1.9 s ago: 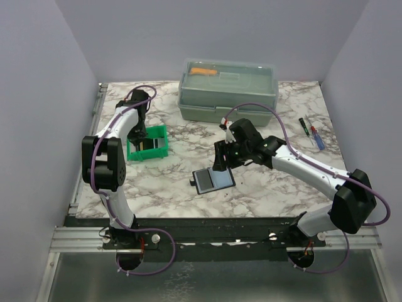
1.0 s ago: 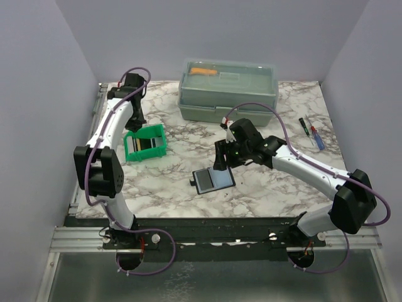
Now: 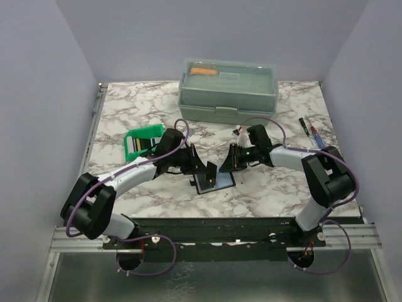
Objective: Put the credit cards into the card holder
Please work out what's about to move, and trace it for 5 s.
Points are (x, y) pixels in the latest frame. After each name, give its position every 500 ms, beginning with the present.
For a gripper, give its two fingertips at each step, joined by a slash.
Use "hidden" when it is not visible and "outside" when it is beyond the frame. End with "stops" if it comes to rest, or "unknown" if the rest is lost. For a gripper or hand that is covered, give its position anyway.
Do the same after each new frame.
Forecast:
black credit card: (211, 172) (209, 180) (210, 182) (208, 182) (209, 179) (211, 178) (213, 177) (214, 177) (218, 176) (221, 177) (222, 179)
robot's left gripper: (208, 171)/(208, 171) (207, 179)/(207, 179) (207, 180)/(207, 180) (203, 181)/(203, 181) (206, 177)/(206, 177) (207, 178)/(208, 178) (210, 176)/(210, 176) (209, 175)/(209, 175) (217, 177)/(217, 176) (215, 178)/(221, 174) (218, 179)/(220, 178)
robot's right gripper: (220, 170)/(221, 170) (222, 171)/(223, 172) (222, 171)/(223, 172) (222, 171)/(223, 172) (222, 171)/(223, 172) (221, 172)/(223, 172) (229, 171)/(232, 172) (229, 173)/(231, 174) (230, 176)/(230, 176) (230, 178)/(231, 178) (230, 175)/(233, 176)

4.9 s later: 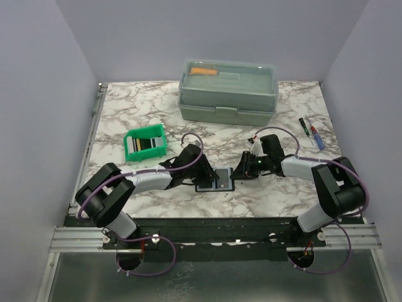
robot's left gripper: (213, 180)/(218, 177) (219, 179)/(220, 179) (215, 179)/(216, 179) (215, 179)/(216, 179) (210, 180)/(215, 177) (170, 153)/(181, 146) (125, 146)/(142, 138) (118, 147)/(131, 143) (120, 147)/(134, 142) (121, 149)/(133, 145) (121, 148)/(131, 145)
robot's right gripper: (230, 177)/(233, 178) (228, 175)/(232, 176) (226, 176)/(229, 178) (224, 177)/(227, 179) (218, 180)/(221, 181) (202, 176)/(206, 177) (210, 170)/(217, 171) (214, 175)/(222, 175) stops

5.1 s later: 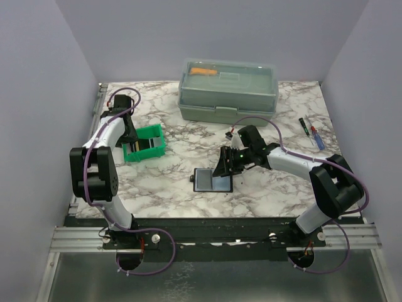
green plastic bin: (144, 143) (142, 143) (139, 143) (138, 143) (138, 143) (138, 143) (138, 143) (138, 143) (137, 143) (136, 144) (134, 144)
silver credit card: (151, 143) (149, 143) (148, 143) (147, 143) (146, 143) (146, 143) (146, 143) (146, 143) (145, 143) (144, 143) (142, 143)
robot's left gripper: (121, 146)/(130, 143) (123, 145)/(126, 144) (124, 142)/(124, 142) (123, 139)/(123, 139) (121, 124)/(121, 124) (118, 138)/(131, 134) (115, 150)/(129, 146) (116, 151)/(128, 148) (113, 150)/(124, 146) (113, 150)/(127, 146) (117, 151)/(124, 149)

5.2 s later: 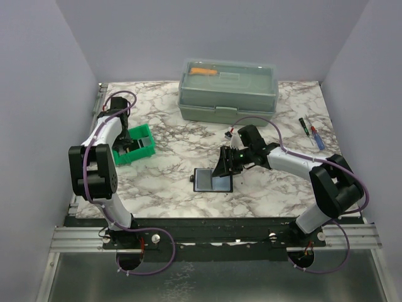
green plastic bin: (133, 144) (132, 144) (132, 144) (124, 146) (124, 146) (124, 146) (124, 146) (130, 143) (143, 135) stops
silver credit card: (141, 143) (139, 142) (139, 142) (131, 143) (131, 143) (131, 143) (131, 143) (136, 140) (149, 133) (146, 119) (157, 113)
silver credit card: hidden hidden hidden hidden hidden hidden hidden hidden (150, 133) (146, 120) (157, 113)
robot's left gripper: (118, 150)/(123, 149) (118, 150)/(122, 149) (121, 148)/(125, 146) (119, 149)/(119, 149) (120, 141)/(120, 141) (121, 129)/(121, 129) (121, 132)/(121, 131) (134, 140)/(134, 140) (155, 128)/(155, 128) (145, 118)/(145, 117) (153, 111)/(153, 111)
robot's right gripper: (213, 175)/(219, 176) (213, 175)/(219, 176) (213, 175)/(219, 176) (213, 175)/(219, 176) (213, 175)/(219, 176) (213, 175)/(219, 176) (213, 176)/(219, 176) (213, 177)/(219, 177) (213, 177)/(219, 178) (210, 170)/(216, 171) (185, 129)/(190, 131)

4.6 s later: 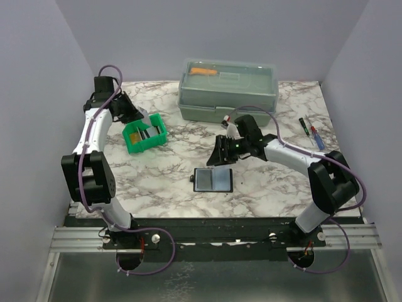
silver credit card: (144, 116) (160, 112) (174, 109) (177, 112) (177, 113) (170, 112) (162, 111) (155, 110) (152, 106) (158, 104) (180, 117)
silver credit card: (144, 117) (160, 112) (174, 109) (177, 112) (177, 113) (170, 112) (162, 111) (154, 113) (148, 119) (148, 125) (150, 130)
robot's left gripper: (143, 116)/(143, 116) (154, 110)/(154, 109) (169, 112)/(169, 112) (171, 114)/(171, 114) (172, 114)/(172, 114) (173, 115)/(173, 115) (167, 113)/(167, 113) (149, 116)/(149, 116) (145, 122)/(145, 122) (143, 125)/(143, 125) (144, 131)/(146, 126)
robot's right gripper: (207, 164)/(214, 165) (184, 128)/(189, 130) (184, 125)/(186, 126) (185, 126)/(186, 126) (185, 126)/(186, 126) (184, 124)/(184, 124) (176, 117)/(176, 117) (160, 116)/(160, 116) (156, 111)/(156, 111) (161, 110)/(161, 110) (179, 106)/(179, 106)

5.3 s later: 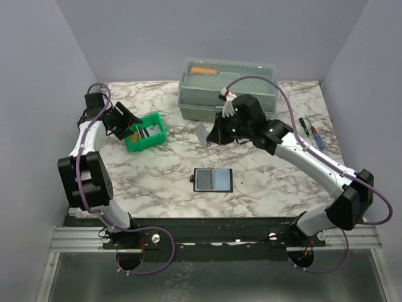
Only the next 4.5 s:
silver credit card: (202, 135) (219, 186) (217, 182) (218, 183) (219, 184) (219, 185) (218, 184) (215, 179) (214, 176) (211, 175)
robot's left gripper: (134, 132)/(142, 121) (191, 169)/(199, 167) (198, 182)/(204, 181) (195, 184)/(200, 183) (195, 184)/(200, 183) (195, 184)/(199, 183) stops
robot's right gripper: (207, 139)/(207, 139) (223, 187)/(223, 187) (223, 182)/(223, 182) (224, 183)/(224, 183) (224, 185)/(224, 185) (225, 186)/(225, 186) (224, 186)/(224, 186) (220, 179)/(220, 179) (218, 176)/(218, 176) (214, 177)/(214, 177)

